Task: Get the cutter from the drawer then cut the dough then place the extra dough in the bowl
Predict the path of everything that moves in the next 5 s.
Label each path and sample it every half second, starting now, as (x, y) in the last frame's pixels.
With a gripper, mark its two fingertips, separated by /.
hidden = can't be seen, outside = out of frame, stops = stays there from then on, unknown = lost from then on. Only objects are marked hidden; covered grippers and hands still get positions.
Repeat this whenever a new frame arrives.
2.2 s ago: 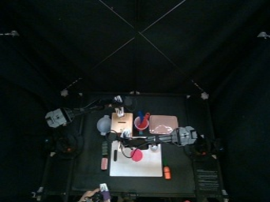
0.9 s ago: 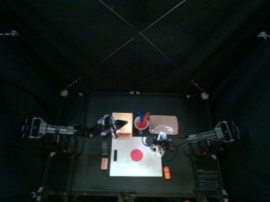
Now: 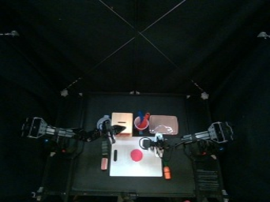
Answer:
small round metal cutter: (154, 148) hidden (137, 154) stops
left gripper: (126, 128)/(126, 127) (122, 129)/(122, 128) (118, 129)/(118, 127) (118, 128)/(118, 127) (118, 128)/(118, 127) (119, 131)/(119, 130) (123, 140)/(122, 137) (128, 153)/(128, 147) (132, 160)/(131, 153) (133, 160)/(132, 153) (133, 159)/(133, 152)
right gripper: (153, 150)/(154, 145) (142, 154)/(142, 149) (137, 157)/(136, 152) (137, 157)/(136, 152) (137, 157)/(136, 151) (137, 159)/(135, 149) (139, 159)/(137, 148) (142, 158)/(140, 147) (141, 158)/(140, 148) (139, 161)/(139, 151) (139, 161)/(139, 151)

